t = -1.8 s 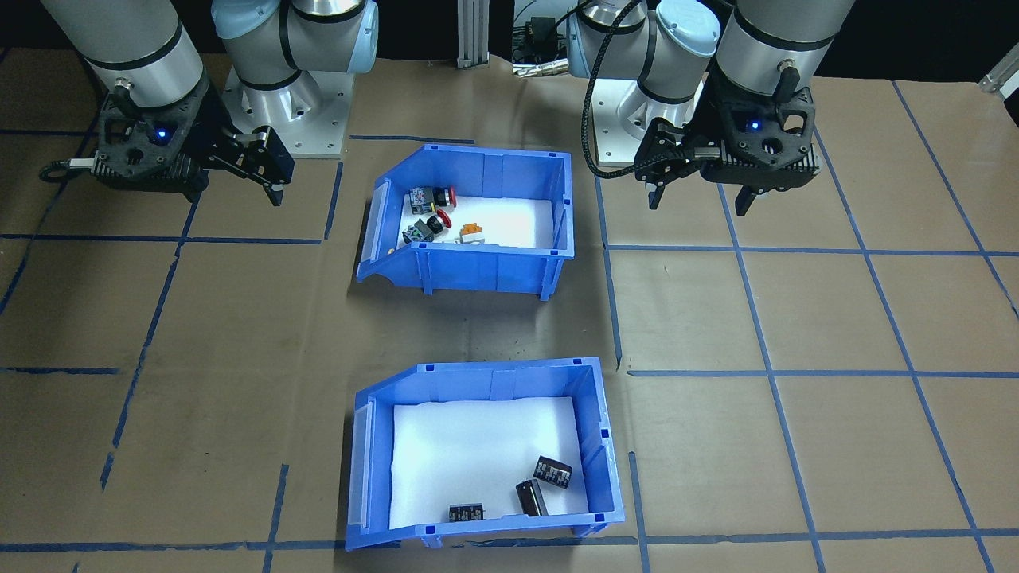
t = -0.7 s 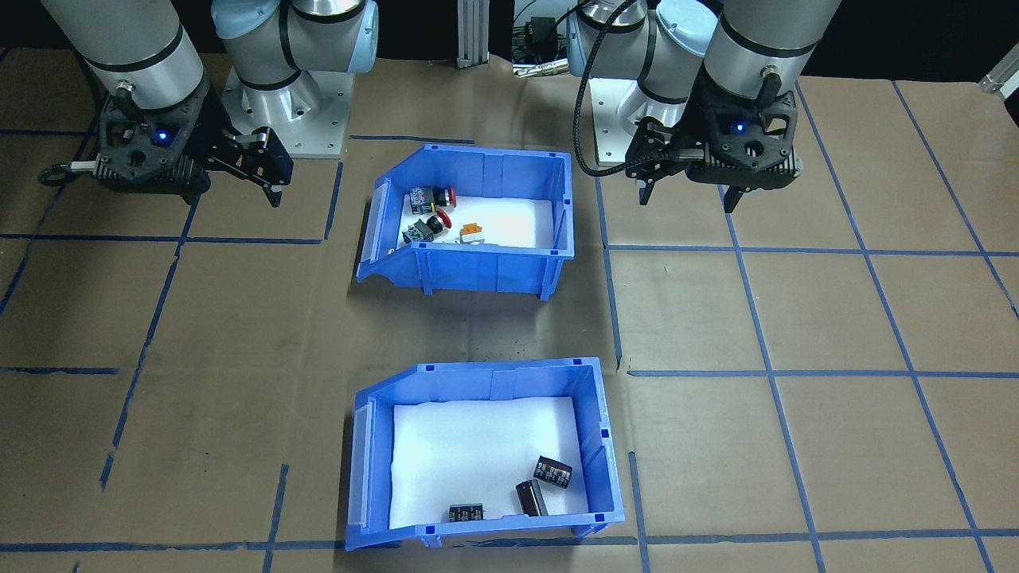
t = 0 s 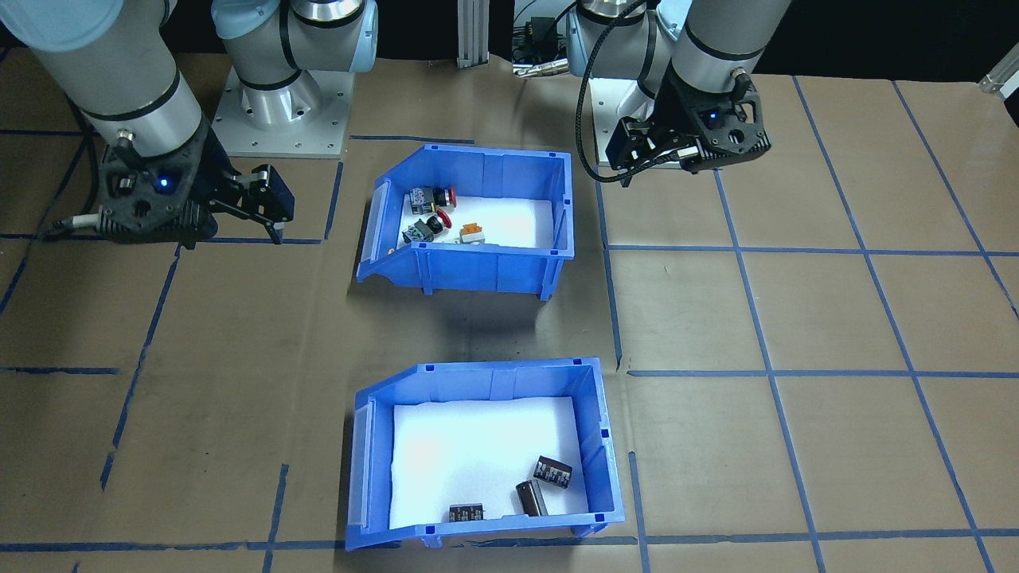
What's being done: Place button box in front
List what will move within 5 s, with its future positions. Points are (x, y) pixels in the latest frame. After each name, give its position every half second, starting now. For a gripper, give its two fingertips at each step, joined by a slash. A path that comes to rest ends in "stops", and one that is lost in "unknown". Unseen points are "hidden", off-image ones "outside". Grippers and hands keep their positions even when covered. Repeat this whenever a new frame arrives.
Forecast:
blue bin with push buttons: (468, 220) (468, 220) (468, 220) (468, 220) (468, 220) (468, 220) (468, 220) (469, 220) (472, 222) (478, 279) (484, 349)
blue bin with black capacitors: (484, 454) (484, 454) (484, 454) (484, 454) (484, 454) (484, 454) (484, 454) (460, 452) (405, 449) (313, 437) (211, 423)
left gripper: (277, 244)/(189, 248) (331, 292)/(260, 324) (389, 324)/(340, 369) (451, 346)/(424, 396) (513, 367)/(509, 424) (519, 372)/(518, 419) (519, 374)/(519, 411) (497, 374)/(496, 403) (445, 371)/(444, 396) (336, 357)/(333, 379) (213, 340)/(206, 358)
right gripper: (624, 186)/(709, 178) (585, 161)/(658, 148) (557, 149)/(612, 130) (538, 146)/(568, 120) (518, 144)/(524, 109) (512, 151)/(515, 120) (507, 159)/(510, 133) (504, 165)/(507, 144) (503, 167)/(505, 154) (502, 218)/(504, 206) (501, 282)/(504, 269)

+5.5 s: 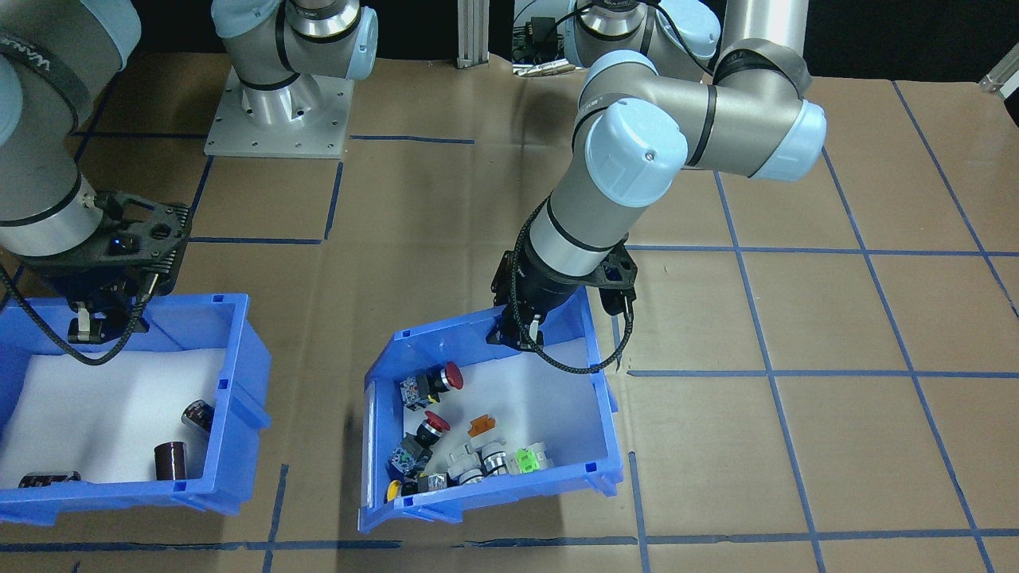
blue bin with push buttons: (490, 415) (460, 433) (434, 449) (444, 455) stops
blue bin with black capacitors: (116, 409) (115, 392) (113, 376) (114, 376) (120, 368) (138, 350) (175, 318) (211, 286) (270, 264) (343, 249) (390, 241)
left gripper: (97, 323)/(88, 339) (93, 311)/(83, 326) (89, 301)/(80, 314) (90, 301)/(81, 314) (96, 294)/(87, 307) (117, 278)/(109, 290) (163, 248)/(157, 259) (210, 218)/(205, 228) (279, 200)/(275, 209) (362, 188)/(359, 197) (413, 182)/(412, 191)
right gripper: (500, 342)/(503, 328) (478, 360)/(485, 344) (459, 377)/(469, 359) (467, 387)/(478, 369) (468, 389)/(481, 369) (480, 369)/(509, 346) (520, 315)/(589, 289) (560, 261)/(670, 232) (593, 225)/(707, 202) (623, 199)/(717, 190) (637, 183)/(720, 183)

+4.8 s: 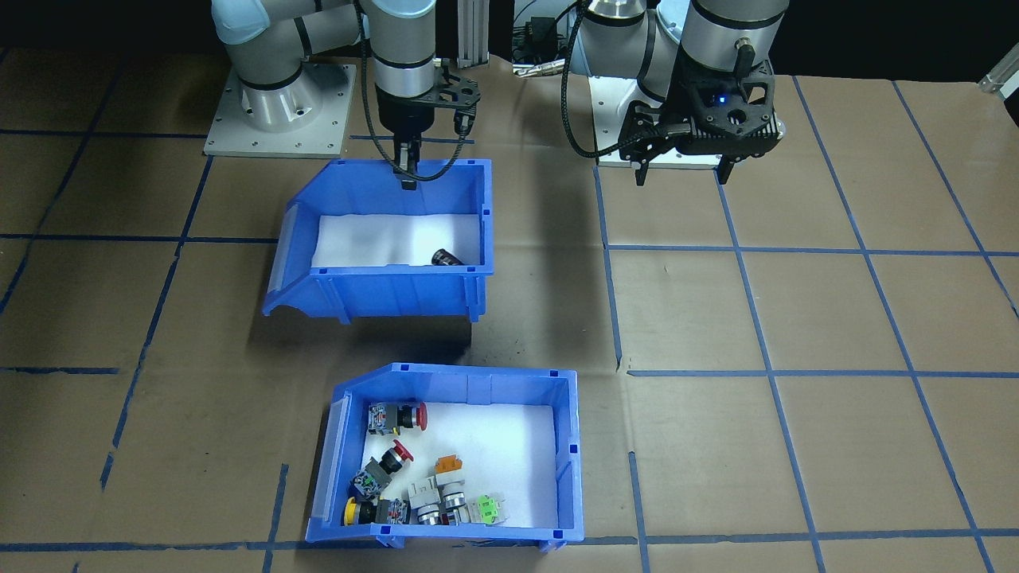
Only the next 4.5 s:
blue bin with black capacitors: (385, 240) (397, 241) (409, 241) (417, 242) stops
left gripper: (409, 181)/(408, 189) (419, 184)/(418, 193) (428, 186)/(427, 196) (428, 178)/(427, 193) (404, 141)/(398, 170) (347, 163)/(301, 190) (286, 192)/(196, 214) (279, 205)/(190, 219) (273, 218)/(185, 224) (269, 228)/(181, 228)
right gripper: (640, 185)/(723, 183) (633, 181)/(716, 182) (626, 176)/(709, 181) (624, 174)/(707, 180) (637, 175)/(719, 183) (647, 169)/(729, 176) (657, 162)/(739, 169) stops

